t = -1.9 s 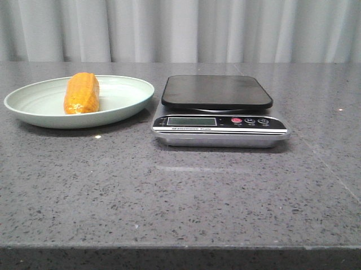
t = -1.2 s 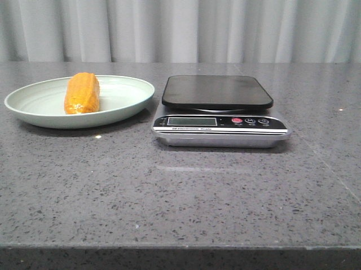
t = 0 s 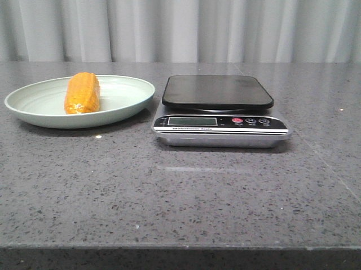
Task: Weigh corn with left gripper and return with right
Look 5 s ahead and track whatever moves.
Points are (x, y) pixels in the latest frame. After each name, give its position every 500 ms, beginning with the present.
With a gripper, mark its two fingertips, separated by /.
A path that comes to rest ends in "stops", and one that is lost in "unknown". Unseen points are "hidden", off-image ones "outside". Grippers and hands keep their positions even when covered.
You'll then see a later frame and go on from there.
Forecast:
orange corn cob: (82, 93) (82, 93) (82, 93) (82, 93) (82, 93) (121, 56) (175, 57) (199, 72) (205, 75) (203, 75) (201, 75)
left gripper: outside outside (0, 19)/(13, 12) (39, 53)/(88, 45) (56, 102)/(109, 97) (104, 65)/(147, 66) (159, 69)/(199, 68) (175, 84)/(224, 82) (176, 64)/(230, 60) outside outside

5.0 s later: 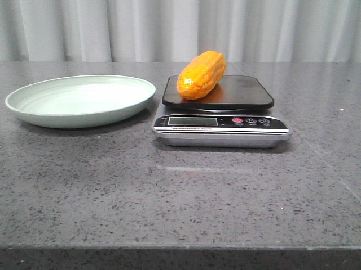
orange corn cob: (201, 75) (201, 75) (201, 75) (201, 75) (201, 75) (201, 75) (201, 75) (201, 75) (194, 74) (141, 67) (84, 73)
right gripper: outside outside outside outside outside outside outside (182, 7)/(233, 11) (170, 60)/(222, 61) (117, 65)/(165, 68) (58, 70)/(109, 80)

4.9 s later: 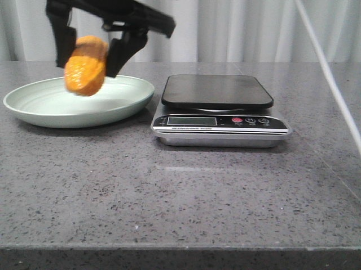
orange corn cob: (86, 66) (78, 92) stops
right gripper: (62, 66)/(111, 76) (48, 79)/(106, 92) outside outside outside outside outside outside outside outside outside

